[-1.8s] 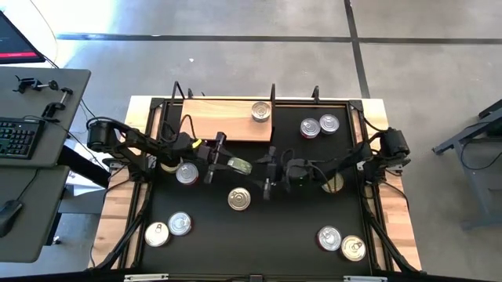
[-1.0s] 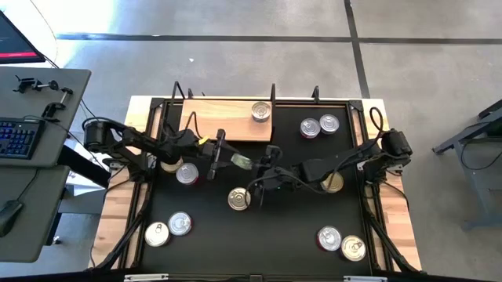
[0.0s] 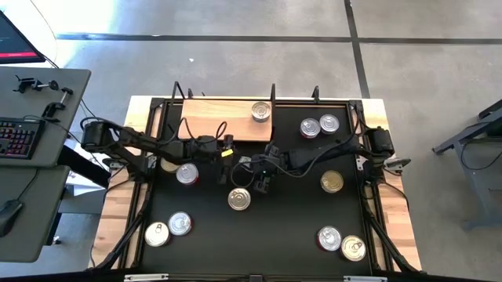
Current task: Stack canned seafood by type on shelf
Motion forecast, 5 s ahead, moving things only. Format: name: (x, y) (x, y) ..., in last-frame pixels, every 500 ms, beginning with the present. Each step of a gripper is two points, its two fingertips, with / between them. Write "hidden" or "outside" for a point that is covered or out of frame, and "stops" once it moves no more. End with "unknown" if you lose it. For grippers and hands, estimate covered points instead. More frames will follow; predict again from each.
right gripper: (238, 172)/(246, 157) (239, 173)/(246, 159) (240, 174)/(246, 161) (242, 176)/(247, 162) (245, 178)/(252, 161) (248, 179)/(256, 161) (248, 177)/(257, 161) (242, 174)/(251, 158) (239, 172)/(247, 157) stops

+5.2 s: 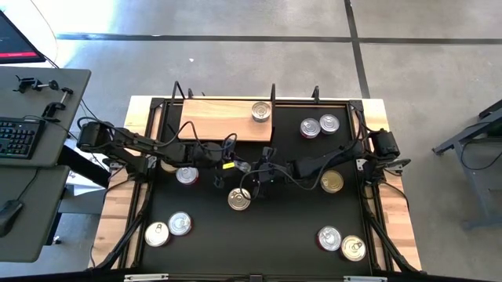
green-labelled silver can: (242, 165) (238, 168) (234, 137) (233, 123) (233, 122) (232, 123) (232, 120) (232, 116) stops
left gripper: (238, 172)/(242, 158) (236, 175)/(239, 161) (236, 143)/(233, 131) (236, 130)/(230, 117) (237, 130)/(229, 116) (235, 131)/(229, 115) (231, 130)/(228, 112) (228, 126)/(224, 108) (224, 142)/(221, 125) (217, 183)/(216, 165) (211, 196)/(207, 179)
right gripper: (238, 172)/(247, 157) (244, 178)/(253, 159) (260, 181)/(269, 163) (267, 183)/(275, 164) (266, 183)/(275, 164) (266, 183)/(275, 164) (265, 182)/(275, 164) (266, 181)/(275, 163) (259, 179)/(266, 162) (247, 173)/(250, 158) (249, 168)/(251, 154)

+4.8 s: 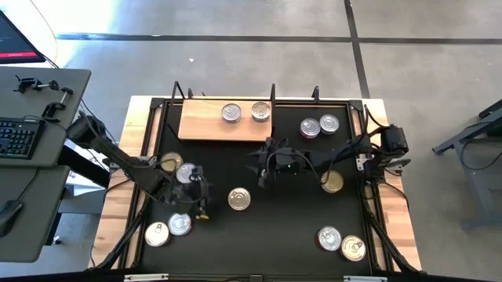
red can with silver lid: (187, 174) (187, 174) (187, 174) (188, 172) (192, 174) (201, 176) (204, 168) (206, 157) (204, 133) (201, 115) (199, 113)
left gripper: (210, 199)/(209, 182) (213, 190)/(203, 175) (198, 179)/(180, 168) (197, 179)/(179, 168) (200, 183)/(184, 170) (206, 186)/(191, 171) (210, 177)/(194, 164) (213, 166)/(196, 155) (212, 140)/(195, 131) (211, 121)/(193, 113) (210, 118)/(190, 111)
right gripper: (245, 167)/(247, 154) (256, 169)/(258, 156) (253, 172)/(255, 158) (253, 177)/(256, 163) stops

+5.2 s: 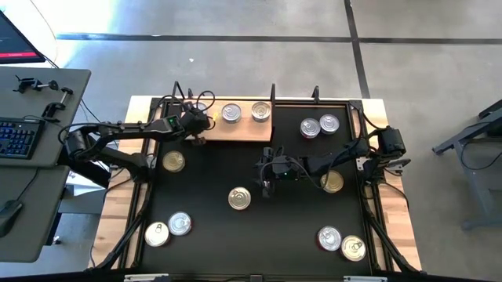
left gripper: (209, 117)/(189, 110) (211, 120)/(191, 115) (226, 128)/(223, 119) (236, 118)/(233, 116) (234, 117)/(232, 115) (229, 130)/(226, 126) (209, 172)/(208, 168) (205, 183)/(203, 178) (217, 187)/(216, 184) stops

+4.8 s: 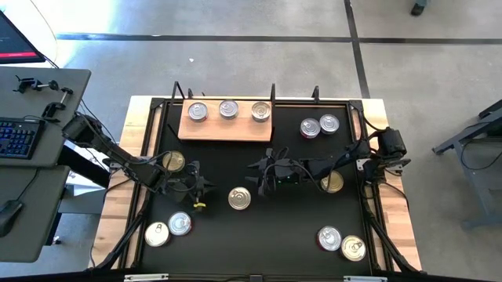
left gripper: (217, 188)/(217, 185) (218, 191)/(218, 188) (220, 192)/(220, 189) (220, 192)/(220, 189) (220, 192)/(220, 189) (220, 192)/(220, 189) (220, 192)/(220, 189) (220, 192)/(220, 189) (220, 190)/(220, 186) (211, 192)/(211, 184) (196, 204)/(201, 193)
right gripper: (244, 179)/(246, 166) (248, 189)/(250, 175) (271, 196)/(275, 179) (296, 203)/(301, 186) (313, 205)/(318, 189) (316, 202)/(322, 187) (319, 199)/(327, 185) (318, 193)/(326, 177) (304, 175)/(311, 159) (292, 170)/(299, 158) (288, 171)/(295, 159)

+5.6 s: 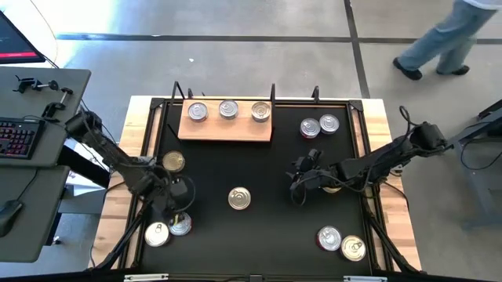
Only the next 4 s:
red can with silver lid: (180, 224) (181, 224) (188, 214) (194, 204) (203, 192) (213, 181) (214, 178) (212, 169) (206, 161)
left gripper: (177, 221)/(190, 208) (174, 230)/(191, 215) (182, 222)/(197, 205) (191, 214)/(201, 193) (204, 203)/(204, 183) (217, 192)/(206, 173) (220, 188)/(207, 171) (219, 178)/(202, 165) (213, 169)/(195, 160)

